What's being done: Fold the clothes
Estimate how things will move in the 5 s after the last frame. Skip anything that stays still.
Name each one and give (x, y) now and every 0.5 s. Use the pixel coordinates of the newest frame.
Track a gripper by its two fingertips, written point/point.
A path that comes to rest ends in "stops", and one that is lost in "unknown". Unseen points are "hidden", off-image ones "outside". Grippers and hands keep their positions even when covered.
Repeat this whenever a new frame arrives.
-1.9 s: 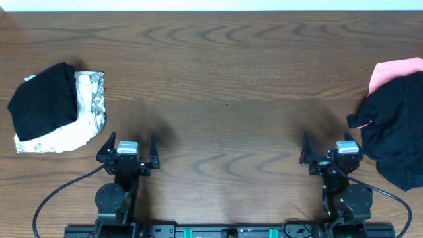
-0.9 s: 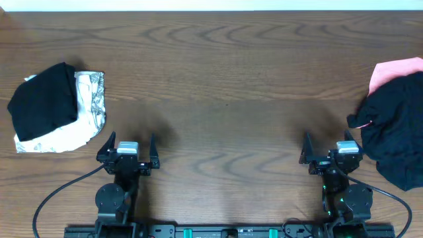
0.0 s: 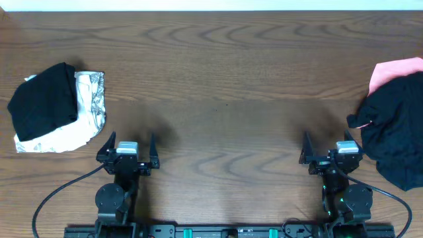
black t-shirt: (395, 126) (395, 126) (395, 126) (395, 126) (395, 126) (395, 126) (395, 126) (394, 124) (393, 115) (372, 113) (343, 102)
robot's left gripper: (115, 133)/(151, 134) (118, 140)/(152, 139) (118, 132)/(154, 130) (125, 133)/(159, 133) stops
robot's right gripper: (306, 133)/(343, 131) (326, 136)/(366, 142) (329, 126)/(368, 135) (375, 144)/(405, 173) (394, 158)/(417, 189) (394, 170)/(414, 200) (394, 164)/(411, 192) (399, 173)/(399, 174) (410, 147)/(410, 147) (344, 93)/(344, 93) (290, 80)/(290, 80)

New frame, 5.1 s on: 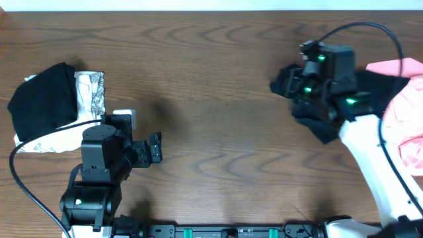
black t-shirt: (337, 99) (293, 101) (283, 103) (283, 103) (283, 103) (283, 103) (283, 103) (283, 103) (280, 104) (274, 107) (259, 111)
pink garment: (401, 112) (383, 112) (375, 112) (375, 112) (375, 112) (375, 112) (375, 112) (375, 112) (374, 112) (371, 114) (363, 117)
robot's left gripper: (125, 133)/(159, 133) (126, 134)/(160, 133) (131, 131)/(164, 132) (146, 126)/(177, 129) (191, 124)/(217, 133) (235, 130)/(259, 139) (245, 133)/(269, 134) (251, 133)/(275, 129) (267, 126)/(272, 124) (264, 137)/(264, 137) (223, 122)/(224, 121)
robot's right gripper: (280, 76)/(280, 76) (226, 75)/(226, 75) (244, 74)/(264, 75) (340, 102)/(349, 107) (367, 126)/(373, 131) (357, 135)/(364, 139) (356, 134)/(362, 139) (355, 134)/(362, 138) (355, 134)/(361, 138) (355, 133)/(362, 138) (361, 135)/(368, 140)

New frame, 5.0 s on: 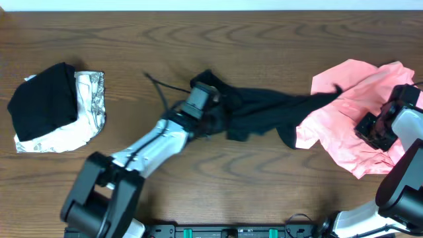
black t-shirt: (259, 111) (246, 113) (243, 114) stops
pink garment: (363, 117) (362, 117) (362, 117) (362, 117) (362, 117) (369, 112) (383, 114) (388, 120) stops
robot's left gripper: (223, 122)/(224, 121) (194, 122)/(194, 122) (190, 130)/(190, 130) stops
robot's right gripper: (361, 135)/(368, 140) (375, 141)/(381, 146) (396, 148)/(401, 153) (388, 98)/(388, 98) (328, 114)/(328, 114) (334, 109)/(334, 109) (375, 117)/(376, 118) (392, 96)/(396, 99) (314, 74)/(325, 74) (275, 91)/(285, 91) (284, 93)/(284, 93)

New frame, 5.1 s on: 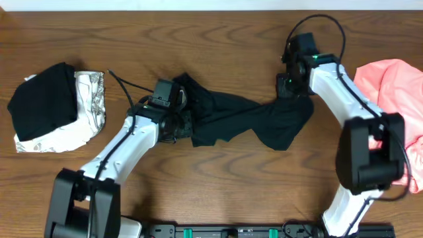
black t-shirt: (242, 115) (239, 116) (239, 116) (239, 116) (239, 116) (239, 116) (248, 111) (250, 113) (250, 122) (246, 75) (251, 101)
robot's left gripper: (190, 128)/(190, 128) (189, 122)/(189, 122) (188, 122)/(189, 122) (188, 122)/(189, 122) (188, 122)/(189, 122) (188, 122)/(189, 122) (185, 121)/(185, 121) (172, 114)/(172, 114) (183, 95)/(183, 95) (202, 45)/(202, 45) (190, 112)/(191, 111)
robot's right gripper: (286, 89)/(286, 89) (292, 76)/(302, 77) (278, 91)/(288, 92) (277, 91)/(288, 93) (282, 93)/(282, 93) (283, 94)/(283, 94) (312, 66)/(312, 66) (337, 72)/(337, 72) (333, 64)/(333, 64) (337, 40)/(337, 40) (340, 93)/(340, 93)

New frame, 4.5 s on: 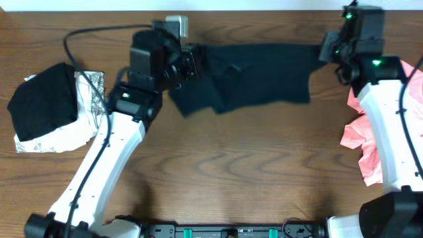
black t-shirt: (246, 75) (251, 101) (254, 118) (255, 121) (257, 130) stops
robot's left gripper: (202, 45)/(202, 45) (190, 112)/(191, 111) (185, 132)/(186, 131) (182, 145)/(182, 145) (178, 151)/(182, 150) (174, 146)/(189, 144) (193, 99)/(194, 99) (203, 97)/(218, 98) (202, 97)/(219, 99) (197, 99)/(214, 100) (201, 104)/(204, 104)
robot's right gripper: (337, 40)/(337, 40) (340, 93)/(340, 93) (337, 120)/(337, 120) (336, 132)/(336, 132) (332, 152)/(332, 152) (330, 150)/(331, 150) (314, 100)/(330, 103) (305, 98)/(323, 102) stops

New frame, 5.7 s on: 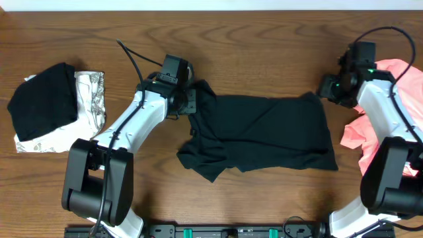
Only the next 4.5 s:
black t-shirt: (258, 132) (258, 132) (256, 124) (254, 116) (252, 109) (251, 108) (251, 108) (251, 108) (251, 111) (248, 112)
robot's left gripper: (186, 105)/(190, 105) (185, 107)/(190, 107) (193, 79)/(194, 79) (162, 73)/(172, 72) (165, 126)/(185, 122) (179, 134)/(200, 134) (181, 149)/(202, 146) (198, 152)/(201, 151) (193, 156)/(193, 156) (181, 147)/(181, 147)
robot's right gripper: (319, 90)/(336, 96) (308, 101)/(323, 107) (312, 76)/(312, 76) (327, 68)/(337, 75) (324, 96)/(338, 102) (324, 111)/(340, 117) (324, 112)/(339, 117) (324, 112)/(339, 117) (324, 112)/(339, 117) (314, 125)/(330, 131)

